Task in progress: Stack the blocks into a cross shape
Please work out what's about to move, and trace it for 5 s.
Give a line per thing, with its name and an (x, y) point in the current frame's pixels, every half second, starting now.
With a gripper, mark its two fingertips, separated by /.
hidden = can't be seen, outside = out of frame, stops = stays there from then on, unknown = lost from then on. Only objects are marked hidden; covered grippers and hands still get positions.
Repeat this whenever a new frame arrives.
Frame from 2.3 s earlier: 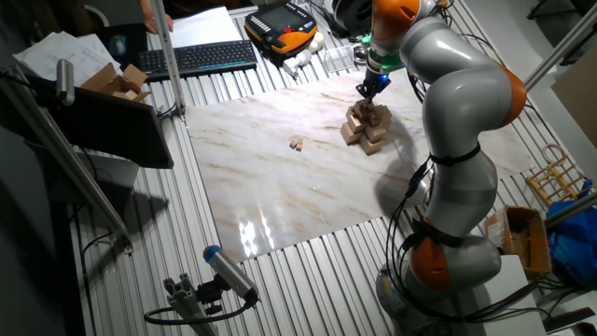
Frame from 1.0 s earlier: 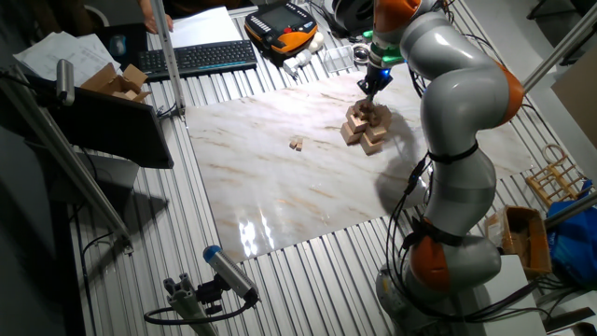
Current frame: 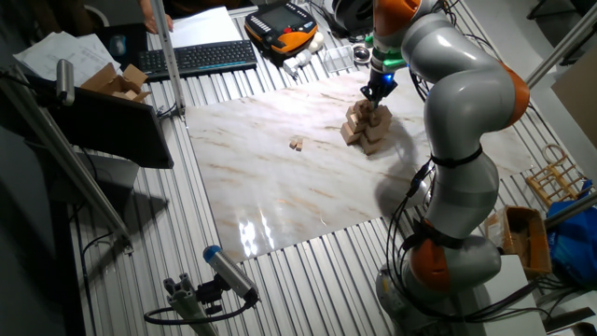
gripper: (372, 107)/(372, 107) (373, 111)/(373, 111) (374, 114)/(374, 114) (374, 114)/(374, 114) (374, 114)/(374, 114) (373, 114)/(373, 114) (373, 114)/(373, 114) (376, 117)/(376, 117) stops

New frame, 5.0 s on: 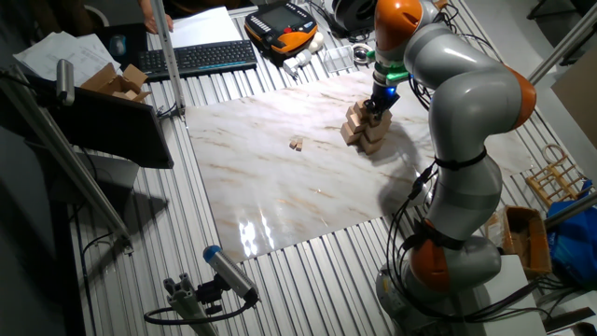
gripper: (375, 119)/(375, 119) (374, 119)/(374, 119) (374, 118)/(374, 118) (374, 118)/(374, 118) (368, 118)/(368, 118) (357, 121)/(357, 121) (356, 124)/(356, 124) (356, 124)/(356, 124) (356, 124)/(356, 124) (345, 123)/(349, 123) (324, 124)/(336, 124)

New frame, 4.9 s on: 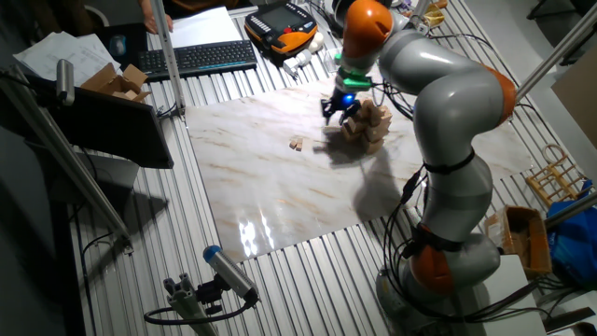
small wooden block: (299, 141) (299, 141) (299, 141) (299, 141) (299, 141) (299, 141) (299, 141) (299, 141) (303, 141) (305, 137) (321, 128)
gripper: (328, 124)/(338, 124) (310, 126)/(328, 127) (305, 126)/(321, 127) (303, 130)/(315, 131) (299, 134)/(312, 136) (298, 135)/(311, 137) (297, 137)/(310, 140) (297, 139)/(309, 141) (300, 140)/(306, 141) (303, 136)/(308, 136) (318, 128)/(323, 127)

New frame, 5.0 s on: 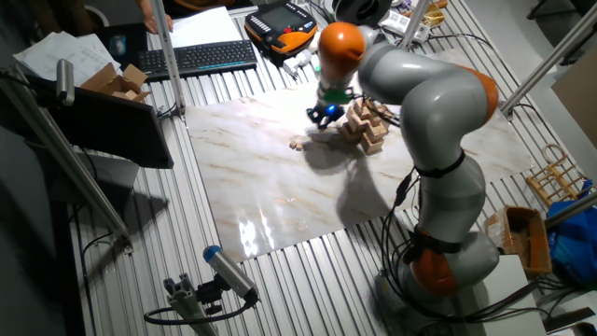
small wooden block: (321, 128) (335, 119) (344, 111) (347, 110) (350, 109) (352, 107) (360, 102) (364, 99) (365, 101) (365, 103) (366, 105)
gripper: (318, 128)/(323, 127) (331, 117)/(336, 116) (341, 110)/(346, 110) (348, 109)/(353, 109) (346, 110)/(351, 109) (348, 108)/(353, 107) (358, 100)/(363, 99) (362, 96)/(367, 95) (362, 97)/(367, 96) stops

